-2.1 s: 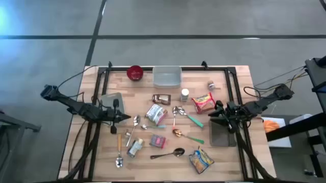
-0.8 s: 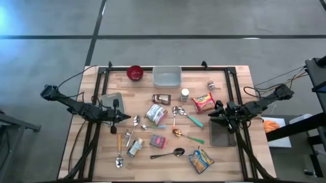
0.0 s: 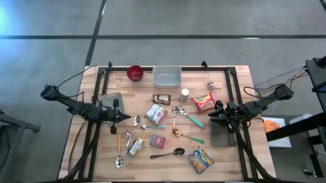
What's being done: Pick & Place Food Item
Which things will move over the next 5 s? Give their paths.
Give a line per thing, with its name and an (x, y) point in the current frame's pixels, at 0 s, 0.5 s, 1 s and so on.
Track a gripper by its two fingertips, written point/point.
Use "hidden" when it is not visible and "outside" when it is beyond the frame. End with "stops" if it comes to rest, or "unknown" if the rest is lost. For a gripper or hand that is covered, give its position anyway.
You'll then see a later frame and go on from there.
robot's left gripper: (131, 118)/(131, 118) (131, 118)/(131, 118) (131, 118)/(131, 118) (131, 118)/(131, 118) (131, 118)/(131, 118) (131, 118)/(131, 118) (129, 117)/(129, 117) (127, 117)/(127, 117) (130, 118)/(130, 118) (132, 107)/(132, 107) (132, 108)/(132, 108)
robot's right gripper: (210, 120)/(208, 116) (210, 120)/(208, 116) (210, 120)/(208, 116) (210, 120)/(208, 116) (210, 120)/(208, 116) (210, 120)/(208, 116) (212, 123)/(209, 118) (212, 122)/(210, 117) (204, 124)/(203, 118) (199, 119)/(199, 114) (199, 114)/(199, 110)

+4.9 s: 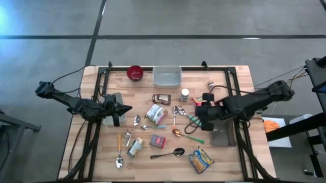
red ramen packet: (204, 103) (204, 103) (204, 103) (204, 103) (204, 103) (204, 103) (205, 103) (205, 104) (203, 107) (203, 110) (207, 119)
robot's right gripper: (198, 114)/(199, 109) (199, 114)/(199, 109) (198, 110)/(199, 106) (200, 112)/(199, 108) (200, 114)/(199, 110) (199, 113)/(198, 109) (199, 110)/(199, 109) (199, 110)/(199, 110) (195, 109)/(195, 109) (197, 111)/(197, 111) (204, 118)/(204, 118)

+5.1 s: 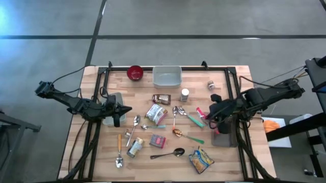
red ramen packet: (208, 120) (213, 124) (219, 128) (223, 131) (219, 136) (211, 136) (203, 130) (201, 128) stops
dark gray plastic bin: (224, 130) (224, 130) (224, 130) (224, 130) (223, 130) (217, 130) (210, 128) (207, 126) stops
silver spoon with teal handle: (191, 117) (191, 117) (191, 117) (191, 117) (191, 117) (191, 117) (188, 114) (186, 112) stops
robot's right gripper: (206, 119)/(206, 119) (212, 116)/(212, 116) (220, 125)/(220, 125) (223, 131)/(223, 130) (219, 137)/(219, 137) (211, 135)/(211, 135) (207, 133)/(207, 132) (203, 132)/(203, 132) (200, 134)/(200, 134) stops

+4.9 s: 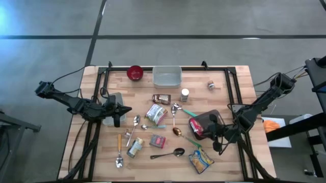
red ramen packet: (199, 128) (199, 130) (199, 130) (199, 130) (199, 130) (199, 130) (200, 131) (205, 135) (209, 138) stops
dark gray plastic bin: (207, 125) (207, 125) (207, 125) (207, 125) (207, 125) (207, 125) (209, 126) (213, 129) (216, 131) stops
robot's right gripper: (200, 135)/(200, 133) (199, 138)/(199, 132) (195, 129)/(196, 122) (195, 107)/(196, 107) (190, 108)/(190, 108) (188, 114)/(188, 114) (189, 118)/(189, 118) (194, 126)/(195, 126) (201, 134)/(201, 134) (194, 128)/(194, 128) (196, 130)/(196, 130)

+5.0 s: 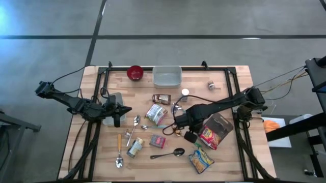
red ramen packet: (209, 138) (214, 140) (213, 138) (211, 135) (210, 134) (213, 136) (218, 138) (221, 139) stops
dark gray plastic bin: (216, 131) (219, 133) (218, 132) (216, 132) (215, 132) (218, 133) (221, 135) stops
robot's right gripper: (196, 130)/(196, 130) (202, 135)/(202, 135) (207, 139)/(207, 139) (197, 128)/(197, 128) (196, 128)/(196, 128) (198, 131)/(198, 131) (206, 139)/(206, 139) (206, 139)/(206, 138) (197, 126)/(197, 126) (194, 117)/(194, 117) (190, 116)/(191, 116)

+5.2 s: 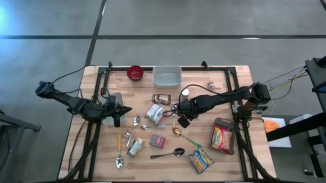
robot's right gripper: (189, 116)/(189, 116) (183, 115)/(183, 115) (184, 112)/(184, 112) (184, 114)/(188, 111) (185, 116)/(191, 110) (185, 117)/(190, 111) (184, 116)/(189, 109) (183, 116)/(188, 109) (185, 116)/(190, 109) (186, 114)/(189, 111) (187, 112)/(188, 111)

